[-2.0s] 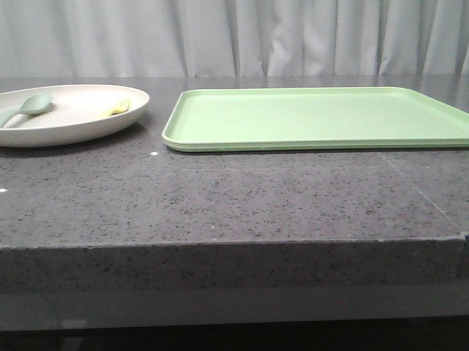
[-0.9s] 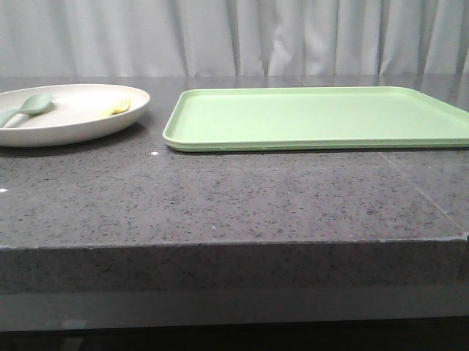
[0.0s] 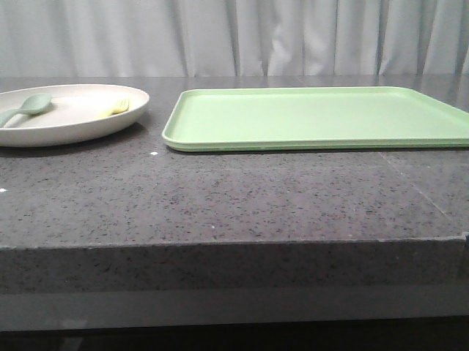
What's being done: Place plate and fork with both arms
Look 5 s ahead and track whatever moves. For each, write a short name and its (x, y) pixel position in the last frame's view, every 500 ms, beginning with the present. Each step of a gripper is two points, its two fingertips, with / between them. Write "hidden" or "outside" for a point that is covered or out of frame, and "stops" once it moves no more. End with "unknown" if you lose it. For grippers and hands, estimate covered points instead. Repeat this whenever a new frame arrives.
cream round plate: (64, 115) (64, 115) (64, 115) (64, 115) (64, 115) (64, 115) (64, 115) (69, 111) (117, 90) (188, 59) (273, 86)
yellow plastic fork: (113, 110) (113, 110) (113, 110) (113, 110) (113, 110) (113, 110) (113, 110) (114, 111) (163, 92) (239, 62) (316, 88)
pale green spoon: (23, 110) (23, 110) (23, 110) (23, 110) (23, 110) (23, 110) (23, 110) (27, 104) (79, 82) (157, 51) (235, 80)
robot's left gripper: outside outside outside outside outside outside outside outside (5, 59)/(7, 58) (104, 48)/(106, 47) (200, 91)/(202, 90)

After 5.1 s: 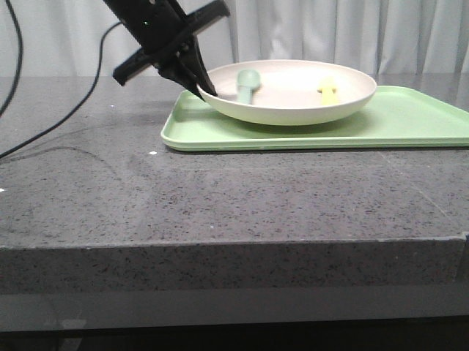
cream round plate: (287, 92) (304, 98) (306, 106) stops
yellow plastic fork: (328, 94) (343, 98) (346, 105) stops
pale green spoon: (247, 86) (264, 92) (267, 99) stops
robot's left gripper: (207, 97)/(209, 95) (227, 105)/(228, 104) (228, 112)/(241, 103) (210, 63)/(237, 48) outside outside outside outside stops
robot's right gripper: outside outside outside outside outside outside outside/(462, 6) (359, 58)/(407, 60) (341, 87)/(386, 88) (339, 102)/(383, 104) (345, 102)/(378, 103)

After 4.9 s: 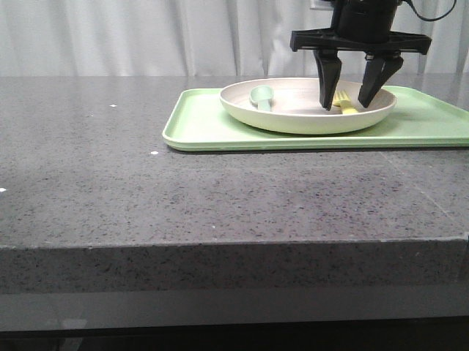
yellow plastic fork: (346, 105) (346, 105) (344, 105) (346, 102) (344, 62) (413, 30) (438, 98) (429, 108) (435, 115) stops
robot's right gripper: (345, 102)/(378, 103) (345, 107)/(376, 108) (352, 108)/(368, 108) (356, 107)/(364, 107) (351, 62)/(359, 63) (418, 28)/(426, 29) (446, 106)/(454, 108) (434, 113)/(441, 115) (431, 112)/(444, 117) (426, 109)/(460, 119) outside

